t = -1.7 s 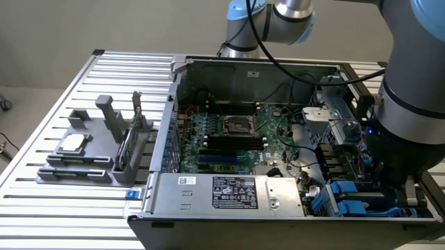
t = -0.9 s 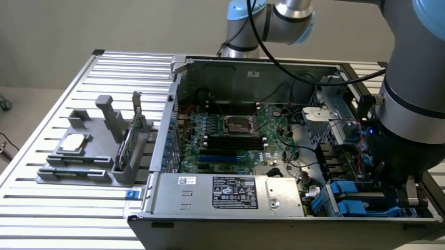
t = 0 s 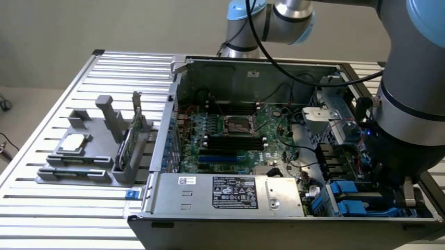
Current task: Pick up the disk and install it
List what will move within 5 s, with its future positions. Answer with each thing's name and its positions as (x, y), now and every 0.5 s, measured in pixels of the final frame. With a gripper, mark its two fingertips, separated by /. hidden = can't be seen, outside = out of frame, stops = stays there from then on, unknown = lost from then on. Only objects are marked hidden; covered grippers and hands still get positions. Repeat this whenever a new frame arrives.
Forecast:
gripper: (380, 184)/(378, 180) (379, 185)/(378, 181) (379, 185)/(378, 180) (384, 183)/(381, 174) (382, 180)/(378, 171) (372, 180)/(369, 171) (364, 180)/(361, 171) (358, 179)/(356, 172) (356, 176)/(356, 175) stops

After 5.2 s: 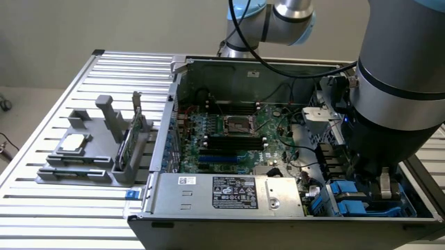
gripper: (356, 176)/(356, 175) (360, 177)/(358, 172) (367, 175)/(363, 162) (373, 171)/(368, 158) (375, 168)/(371, 155) (375, 165)/(371, 153) (373, 167)/(368, 155) (372, 168)/(368, 156) (370, 164)/(368, 160) (369, 165)/(368, 161) (370, 170)/(369, 166)

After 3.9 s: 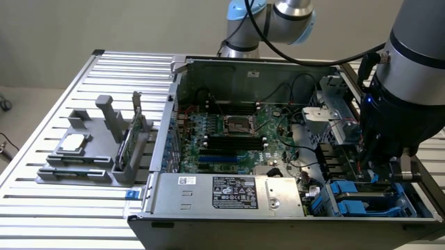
gripper: (370, 166)/(368, 159) (369, 165)/(367, 161) (370, 169)/(369, 165) (370, 174)/(369, 170) (369, 176)/(368, 172) (369, 178)/(368, 174) (370, 180)/(369, 176) stops

